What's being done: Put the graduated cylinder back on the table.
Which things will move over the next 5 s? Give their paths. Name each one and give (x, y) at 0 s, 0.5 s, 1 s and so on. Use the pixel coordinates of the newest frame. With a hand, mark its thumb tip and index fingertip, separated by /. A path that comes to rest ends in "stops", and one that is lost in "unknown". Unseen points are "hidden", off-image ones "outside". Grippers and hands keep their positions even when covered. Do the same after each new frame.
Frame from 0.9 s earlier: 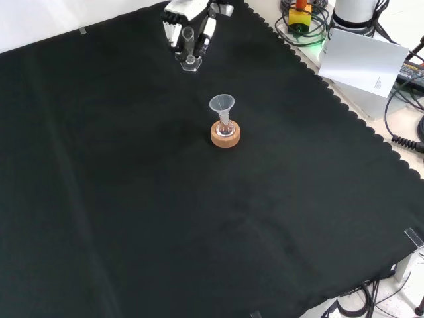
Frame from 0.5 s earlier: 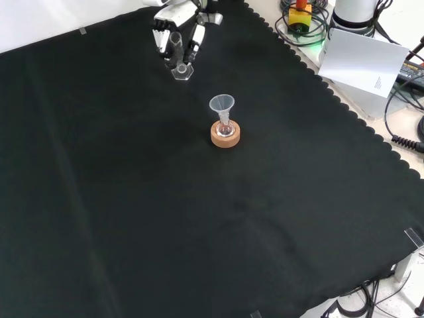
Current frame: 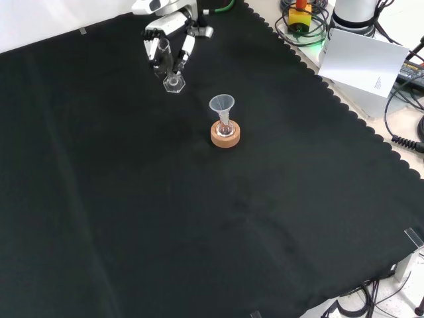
clear graduated cylinder: (170, 66) (166, 75) (162, 85) (158, 94) (156, 96) (155, 98) (154, 100) stops
five-fingered robot hand: (176, 70)/(158, 69) (172, 81)/(155, 80) (167, 91)/(152, 92) (162, 101)/(148, 103) (161, 103)/(146, 106) (161, 105)/(144, 109) (160, 107)/(142, 112) (164, 106)/(140, 110) (166, 91)/(134, 93) (168, 74)/(128, 72) (170, 56)/(121, 51)

